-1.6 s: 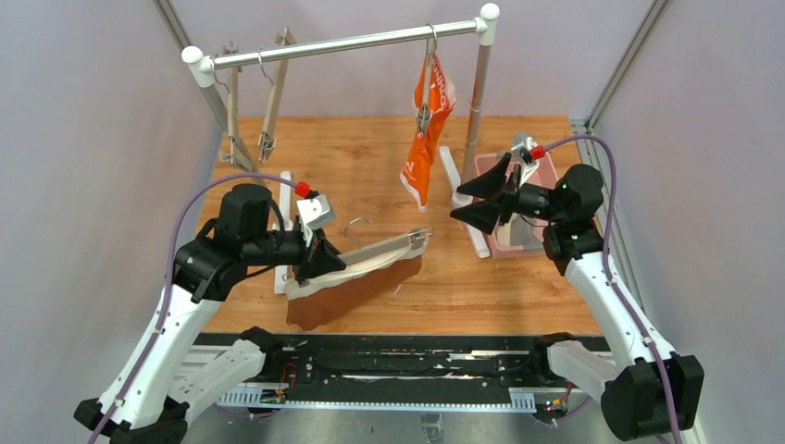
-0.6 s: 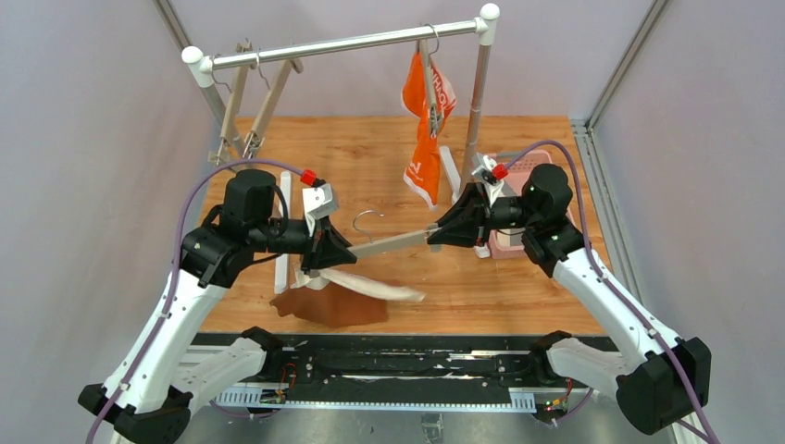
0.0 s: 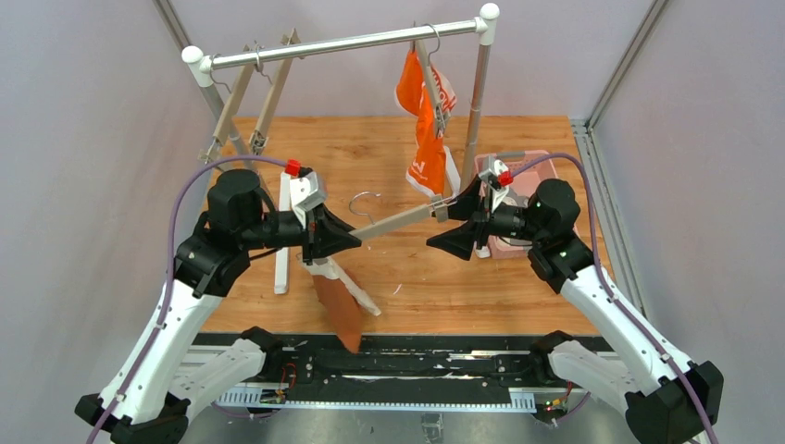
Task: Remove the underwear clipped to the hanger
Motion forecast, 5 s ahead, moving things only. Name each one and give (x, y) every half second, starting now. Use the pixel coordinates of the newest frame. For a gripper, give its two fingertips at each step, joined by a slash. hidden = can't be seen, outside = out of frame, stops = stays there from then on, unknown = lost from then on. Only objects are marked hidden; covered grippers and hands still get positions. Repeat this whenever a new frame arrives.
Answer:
brown underwear with cream waistband: (342, 303) (357, 292) (371, 281) (377, 276) (377, 275) (387, 275) (387, 284) (394, 293) (403, 294) stops
wooden clip hanger: (378, 227) (386, 209) (394, 192) (396, 186) (401, 181) (404, 182) (406, 188) (410, 186) (410, 187) (402, 185) (389, 179)
robot's left gripper: (361, 239)/(362, 240) (375, 226)/(376, 227) (380, 212)/(380, 213) (383, 205)/(383, 206) (388, 205)/(389, 206) (391, 205)/(392, 206) (381, 208)/(390, 231) (383, 223)/(386, 229) (382, 212)/(389, 231) (391, 211)/(393, 218) (382, 212)/(382, 213)
robot's right gripper: (427, 240)/(431, 213) (409, 220)/(415, 197) (400, 195)/(402, 174) (399, 197)/(400, 174) (391, 187)/(392, 170) (391, 181)/(391, 177) (392, 186)/(392, 182) (399, 185)/(399, 181) (397, 184)/(397, 181) (394, 187)/(394, 184) (394, 213)/(400, 192)

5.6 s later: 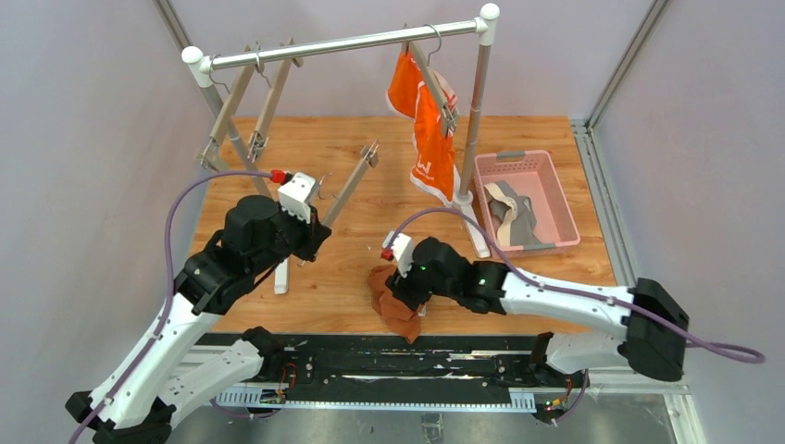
brown underwear with cream waistband: (405, 293) (400, 300) (421, 268) (483, 200) (522, 186) (520, 210) (517, 217) (519, 218) stops
wooden clip hanger: (340, 200) (342, 189) (342, 152) (340, 124) (339, 116) (335, 108) (328, 96) (322, 83) (317, 72) (309, 82) (300, 96)
robot's left gripper: (329, 228)/(330, 229) (334, 210)/(335, 210) (337, 173)/(338, 174) (337, 147)/(338, 148) (328, 143)/(330, 143) (329, 131)/(330, 131) (316, 126)/(317, 127) (310, 102)/(312, 102) (310, 103)/(320, 105) (289, 108)/(305, 111) (262, 118)/(284, 125)
robot's right gripper: (394, 294)/(405, 274) (397, 315)/(401, 305) (413, 283)/(414, 281) (515, 188)/(517, 188) (553, 179)/(555, 179) (531, 218)/(539, 218) (515, 222)/(541, 223) (512, 216)/(539, 217) (517, 207)/(545, 208) (520, 200)/(549, 202) (518, 200)/(548, 201)

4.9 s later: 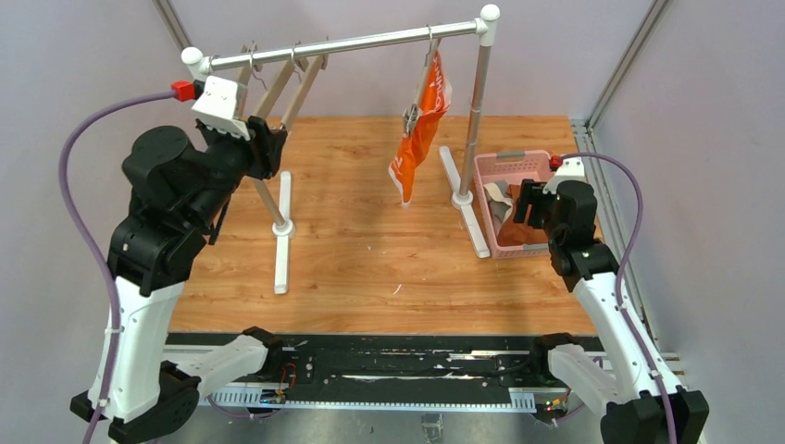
orange underwear with white trim: (418, 129) (418, 130) (417, 130) (417, 130) (421, 127) (426, 118) (419, 113) (400, 115) (372, 172) (354, 236) (363, 269)
wooden clip hanger: (423, 83) (421, 82) (421, 79) (421, 77) (421, 75) (424, 72) (416, 67) (394, 67) (374, 127) (355, 192) (367, 231)
robot's left gripper: (264, 123)/(286, 129) (329, 71)/(353, 87) (384, 59)/(408, 79) (391, 57)/(415, 79) (399, 68)/(420, 88) (413, 82)/(415, 85) (410, 81)/(411, 82) (385, 74)/(386, 75) (365, 134)/(366, 135) (335, 209)/(336, 210) (346, 245)/(346, 247)
robot's right gripper: (519, 200)/(549, 201) (504, 194)/(536, 191) (499, 198)/(531, 194) (494, 201)/(526, 195) (493, 202)/(526, 196) (492, 203)/(524, 197) (492, 205)/(525, 198) (489, 206)/(521, 198) (484, 204)/(516, 196) (453, 205)/(479, 183) (440, 237)/(447, 196)

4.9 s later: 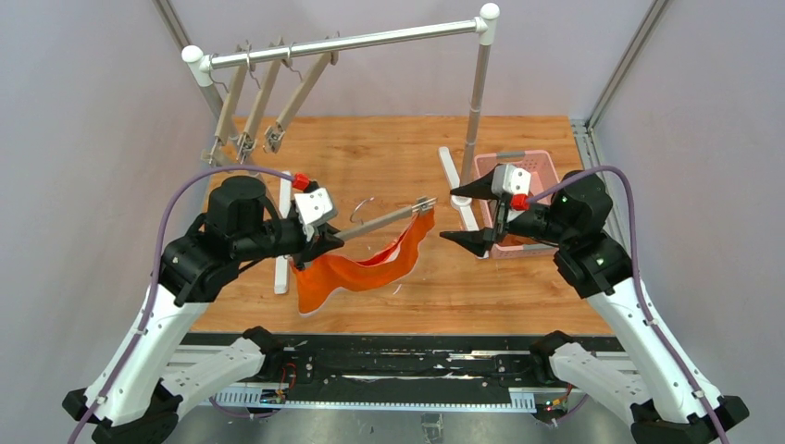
orange underwear with white trim: (361, 266) (374, 283) (357, 282) (340, 280) (350, 274) (364, 274) (390, 262) (394, 270) (404, 259) stops
wooden clip hanger: (365, 228) (374, 242) (378, 234) (382, 227) (392, 206) (408, 183) (422, 180) (434, 186) stops
robot's left gripper: (344, 240)/(344, 242) (349, 252)/(350, 254) (351, 251)/(352, 252) (355, 243)/(355, 244) (364, 218)/(364, 220) (387, 202)/(387, 203) (401, 202)/(401, 203) (413, 204)/(413, 205) (412, 197)/(413, 200) (381, 184)/(395, 209) (380, 183)/(398, 213)
robot's right gripper: (441, 231)/(450, 191) (435, 235)/(438, 202) (428, 222)/(429, 217) (434, 229)/(440, 200) (459, 215)/(480, 191) (433, 195)/(445, 170) (437, 188)/(445, 156) (437, 175)/(442, 153) (437, 166)/(437, 162) (437, 169)/(437, 164) (439, 173)/(439, 169)

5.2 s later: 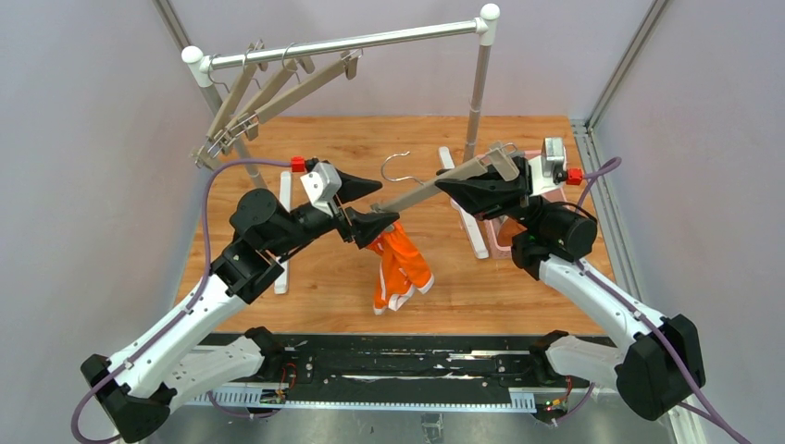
orange underwear with white trim: (400, 266) (407, 267) (415, 269) (415, 269) (415, 269) (415, 269) (413, 270) (419, 265) (470, 228) (527, 194) (533, 198)
wooden clip hanger: (438, 185) (439, 186) (440, 186) (434, 178) (407, 159) (384, 150) (368, 137) (366, 116) (361, 96) (358, 82) (361, 67)
robot's left gripper: (382, 184)/(399, 213) (398, 211)/(398, 214) (395, 192)/(403, 212) (412, 208)/(412, 210) (374, 182)/(375, 183) (345, 189)/(346, 190) (354, 165)/(355, 166) (354, 141)/(355, 142) (350, 124)/(351, 125) (343, 111)/(345, 112) (350, 87)/(351, 88)
robot's right gripper: (438, 176)/(439, 172) (440, 175)/(440, 171) (441, 176)/(441, 171) (441, 175)/(441, 170) (427, 191)/(437, 165) (404, 270)/(418, 248) (406, 293)/(418, 278) (418, 275)/(419, 274) (487, 204)/(489, 203) (550, 176)/(552, 176) (545, 190)/(547, 190)

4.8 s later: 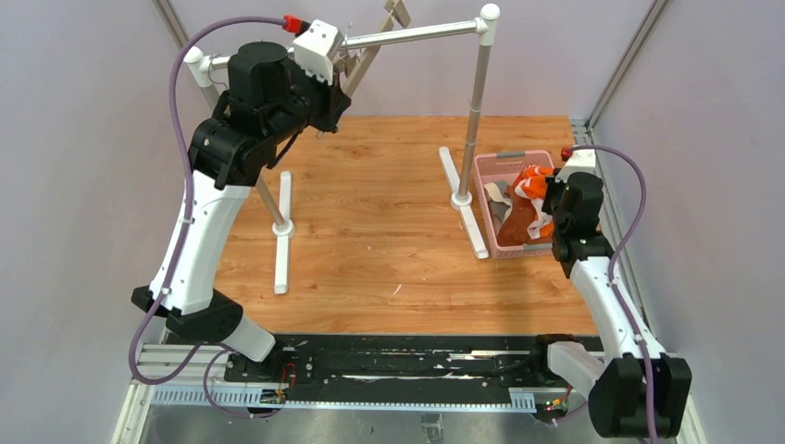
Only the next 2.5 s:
orange underwear with white trim: (535, 196) (527, 202) (521, 204) (524, 204) stops
wooden clip hanger: (358, 69) (365, 68) (362, 76) (359, 80) (356, 84) (355, 86)
robot's left gripper: (347, 98)/(348, 99) (355, 92)/(356, 93) (333, 97)/(357, 105) (295, 92)/(337, 109) (287, 139)/(327, 164) (297, 222)/(331, 241)
robot's right gripper: (553, 186)/(555, 186) (537, 186)/(539, 186) (516, 196)/(538, 197) (529, 178)/(556, 179) (541, 183)/(574, 184) (539, 198)/(573, 196)

